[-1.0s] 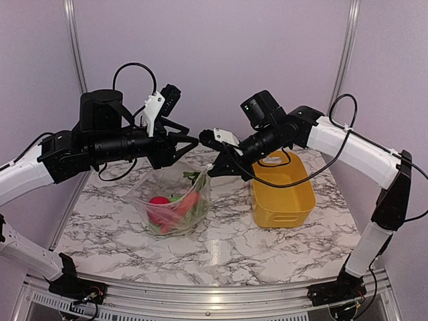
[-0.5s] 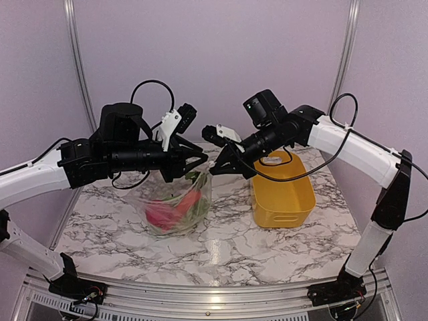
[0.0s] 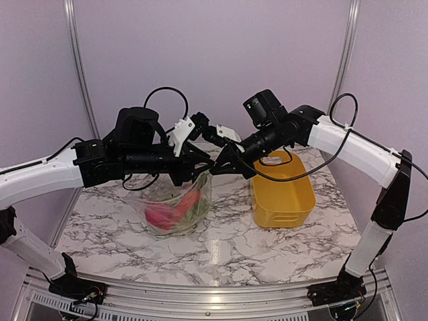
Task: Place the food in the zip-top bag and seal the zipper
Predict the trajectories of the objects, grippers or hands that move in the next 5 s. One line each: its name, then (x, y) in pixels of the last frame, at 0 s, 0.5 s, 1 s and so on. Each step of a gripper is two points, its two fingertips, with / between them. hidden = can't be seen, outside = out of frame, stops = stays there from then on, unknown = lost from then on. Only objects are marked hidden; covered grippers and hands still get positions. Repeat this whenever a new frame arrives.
clear zip-top bag: (173, 201) (173, 201) (173, 201) (173, 200) (179, 197) (190, 192) (192, 193) (190, 189) (189, 168) (198, 191) (207, 226)
orange toy carrot: (187, 202) (187, 203) (187, 203) (187, 202) (190, 198) (200, 194) (203, 194) (202, 192) (200, 171) (205, 192) (218, 232)
red round toy fruit: (158, 214) (158, 215) (158, 217) (158, 217) (161, 212) (172, 211) (175, 213) (173, 208) (175, 186) (179, 205) (186, 233)
robot's left gripper: (209, 159)/(214, 165) (212, 160)/(215, 166) (209, 161)/(212, 166) (209, 161)/(211, 163) (197, 163)/(199, 165) (165, 172)/(167, 175) (154, 177)/(156, 179) (151, 173)/(153, 175) (150, 143)/(152, 145) (155, 163)/(161, 169) (133, 139)/(157, 150)
robot's right gripper: (212, 172)/(212, 172) (212, 172)/(212, 172) (212, 172)/(212, 172) (212, 171)/(212, 171) (217, 167)/(217, 167) (233, 159)/(233, 159) (235, 159)/(235, 159) (235, 158)/(235, 158) (223, 130)/(223, 130) (234, 168)/(234, 157) (252, 142)/(257, 120)

